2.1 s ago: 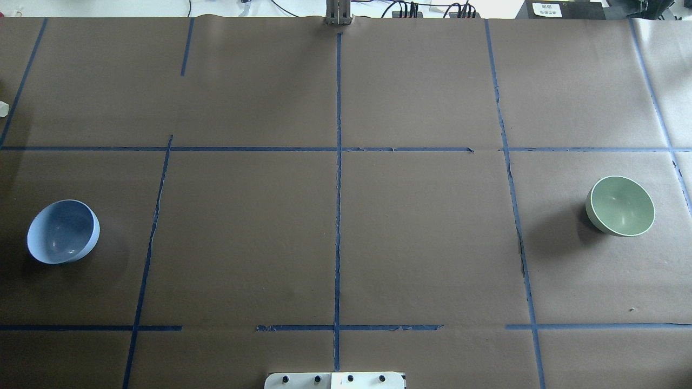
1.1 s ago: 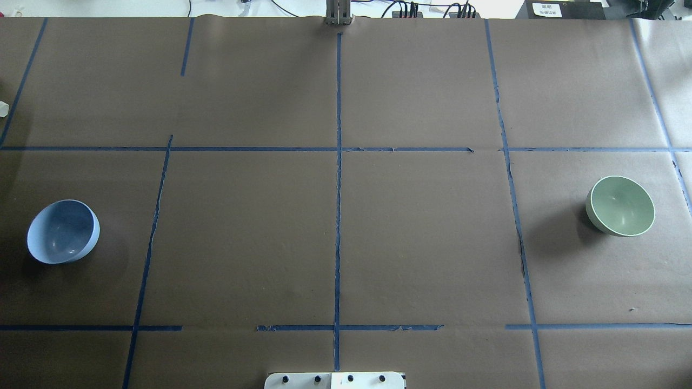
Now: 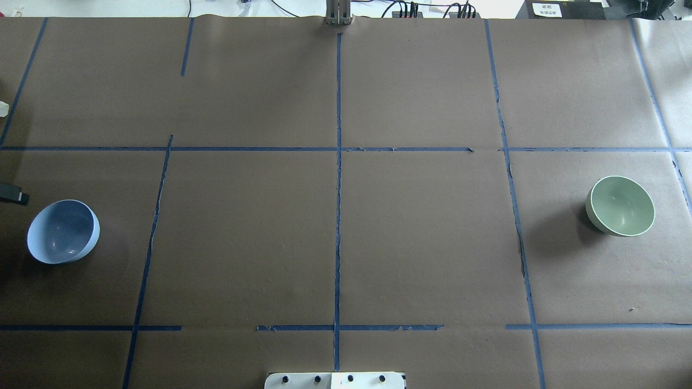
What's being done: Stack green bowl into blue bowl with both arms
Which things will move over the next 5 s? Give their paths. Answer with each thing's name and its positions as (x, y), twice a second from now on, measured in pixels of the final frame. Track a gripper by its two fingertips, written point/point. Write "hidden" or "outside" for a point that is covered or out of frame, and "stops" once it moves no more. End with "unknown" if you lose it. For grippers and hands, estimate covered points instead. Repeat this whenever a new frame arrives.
blue bowl: (64, 231) (64, 231) (69, 228) (111, 201) (203, 201) (296, 202) (344, 202) stops
robot's left gripper: outside/(24, 199) (15, 228)/(53, 229) (40, 231)/(45, 231) (83, 206)/(85, 206) (236, 202)/(238, 201) (312, 209)/(314, 208) (315, 210)/(317, 210) (307, 208)/(315, 206) (213, 173)/(252, 175) outside/(35, 145) outside
robot's right gripper: outside outside outside outside outside outside outside outside outside outside (689, 157)/outside

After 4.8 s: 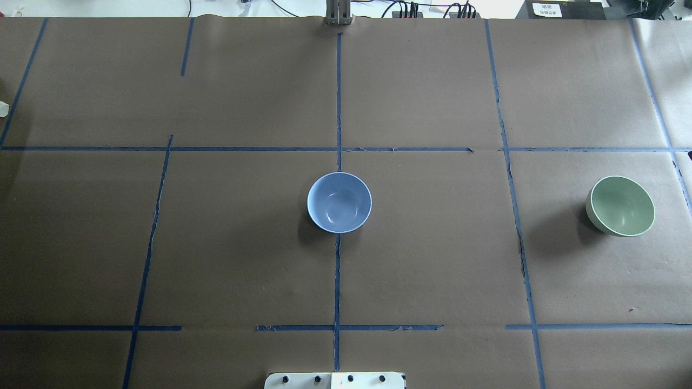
green bowl: (621, 206) (621, 206) (621, 206) (621, 206) (613, 201) (533, 172) (400, 169) (337, 199) stops
robot's right gripper: (691, 158)/outside (674, 171)/outside (645, 195)/(680, 190) (633, 206)/(662, 203) (638, 203)/(640, 203) (568, 166)/(570, 166) (418, 176)/(420, 176) (362, 210)/(363, 211) (366, 213)/(368, 214) (367, 210)/(370, 211) (354, 196)/(386, 206)

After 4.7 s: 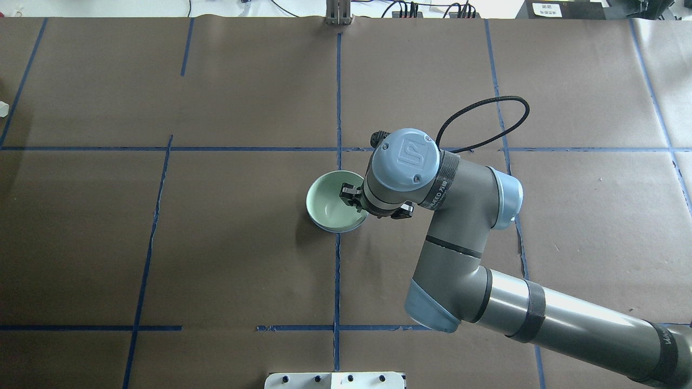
robot's right gripper: (361, 208)/(376, 212) (362, 180)/(403, 191) (484, 122)/(526, 121) (657, 138)/outside outside outside outside stops

